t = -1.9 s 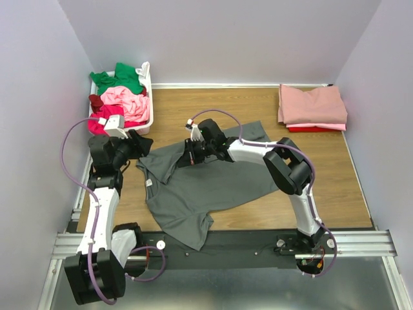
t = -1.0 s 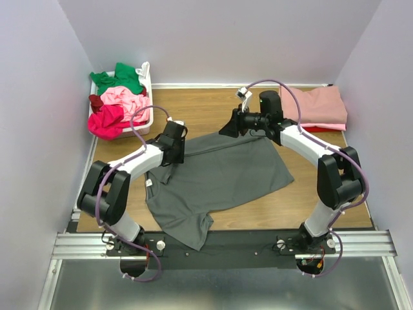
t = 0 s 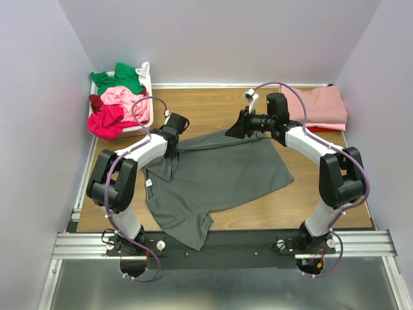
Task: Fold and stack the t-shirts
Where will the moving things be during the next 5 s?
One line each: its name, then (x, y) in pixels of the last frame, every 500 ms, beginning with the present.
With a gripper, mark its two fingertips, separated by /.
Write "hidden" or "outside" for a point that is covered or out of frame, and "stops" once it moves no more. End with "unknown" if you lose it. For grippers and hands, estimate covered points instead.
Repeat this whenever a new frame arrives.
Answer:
robot's left gripper: (163, 152)/(168, 153) (160, 152)/(167, 152) (173, 146)/(177, 146) (170, 164)/(176, 163) (169, 162)/(175, 162) (173, 162)/(174, 162) (176, 159)/(176, 159) (183, 165)/(183, 165) (189, 173)/(195, 174) (185, 164)/(191, 163) (186, 171)/(192, 168)

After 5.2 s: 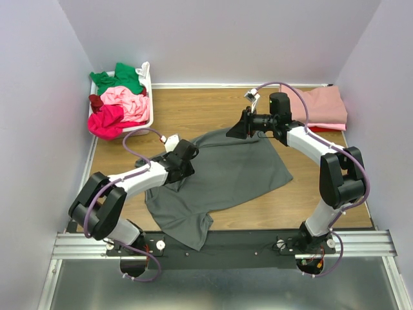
robot's left gripper: (184, 172)/(190, 170) (172, 168)/(178, 165) (169, 168)/(175, 165) (156, 154)/(163, 151) (146, 150)/(153, 147) (145, 150)/(152, 147) (145, 150)/(152, 147) (146, 150)/(153, 147) (149, 152)/(156, 149) (138, 164)/(145, 157) (131, 168)/(136, 161)
robot's right gripper: (227, 134)/(229, 131) (227, 135)/(229, 132) (211, 154)/(212, 149) (185, 181)/(185, 176) (185, 172)/(185, 166) (183, 170)/(183, 164) (183, 168)/(183, 168) (190, 168)/(190, 168) (199, 167)/(201, 159) (231, 137)/(237, 131) (230, 140)/(235, 134)

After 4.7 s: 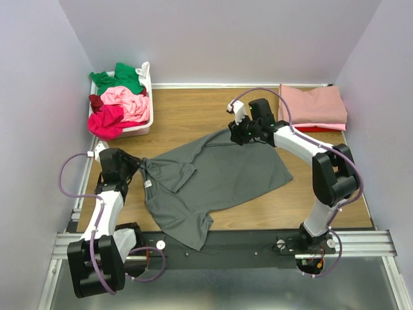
robot's left gripper: (132, 166)/(138, 158) (134, 170)/(139, 163) (135, 166)/(139, 161) (137, 161)/(137, 161) (140, 161)/(140, 161) (141, 161)/(141, 161) (139, 157)/(139, 157) (139, 156)/(139, 156) (138, 152)/(138, 152) (138, 151)/(139, 150) (133, 142)/(136, 139)
robot's right gripper: (231, 139)/(236, 133) (231, 139)/(236, 134) (237, 137)/(242, 131) (254, 130)/(261, 127) (253, 134)/(259, 132) (256, 135)/(256, 134) (260, 123)/(260, 123) (263, 122)/(263, 122) (264, 121)/(264, 121) (264, 121)/(269, 119) (264, 119)/(270, 116)

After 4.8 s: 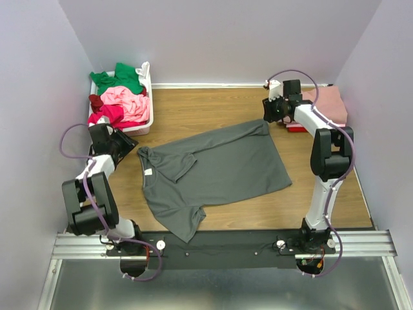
robot's left gripper: (133, 146)/(137, 142) (141, 149)/(146, 144) (145, 148)/(149, 145) (147, 148)/(147, 148) (146, 145)/(146, 145) (147, 145)/(147, 145) (142, 146)/(142, 146) (143, 150)/(143, 150) (126, 137)/(136, 130) (118, 136)/(132, 130) (115, 138)/(130, 133)
robot's right gripper: (264, 118)/(270, 116) (263, 120)/(269, 117) (262, 121)/(268, 118) (261, 125)/(267, 123) (264, 127)/(270, 125) (262, 133)/(267, 131) (269, 131)/(269, 131) (271, 131)/(272, 131) (270, 127)/(279, 120) (203, 183)/(198, 169) (178, 175)/(177, 162)

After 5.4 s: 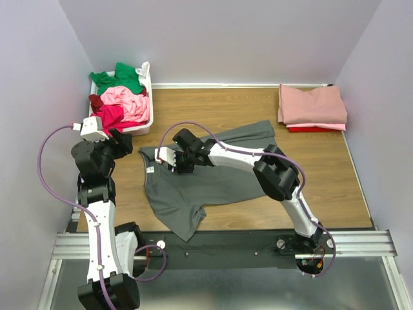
dark grey t-shirt: (212, 174) (212, 174) (212, 174) (212, 174) (212, 174) (212, 174) (212, 174) (212, 174) (212, 174) (213, 171) (217, 161)
robot's left gripper: (115, 138)/(131, 133) (115, 138)/(131, 133) (115, 138)/(131, 133) (115, 138)/(130, 133) (115, 138)/(130, 133) (124, 142)/(137, 137) (138, 155)/(146, 150) (138, 156)/(144, 153) (139, 156)/(144, 152) (139, 155)/(144, 152) (134, 153)/(143, 147)
robot's right gripper: (178, 172)/(177, 169) (175, 165)/(175, 165) (174, 170)/(174, 170) (173, 172)/(173, 171) (177, 179)/(177, 171) (253, 120)/(259, 116) (261, 126)/(266, 123) (261, 123)/(267, 121) (264, 127)/(271, 125) (264, 121)/(264, 121) (256, 108)/(266, 104)

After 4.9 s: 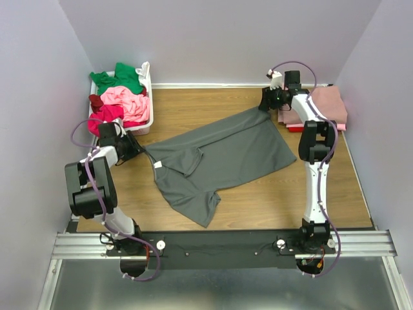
robot's left gripper: (136, 154)/(144, 149) (129, 121)/(147, 119) (190, 174)/(202, 179) (191, 198)/(204, 199) (186, 201)/(197, 200) (185, 202)/(196, 201) (185, 202)/(196, 201) (192, 210)/(203, 208) (193, 207)/(205, 205) (193, 210)/(204, 208) (194, 209)/(207, 206)
robot's right gripper: (258, 108)/(265, 105) (247, 102)/(260, 89) (257, 175)/(262, 155) (241, 207)/(237, 191) (222, 203)/(219, 194) (218, 203)/(217, 196) (220, 200)/(220, 200) (226, 204)/(226, 204) (230, 202)/(230, 202) (238, 194)/(238, 194) (241, 196)/(242, 190)

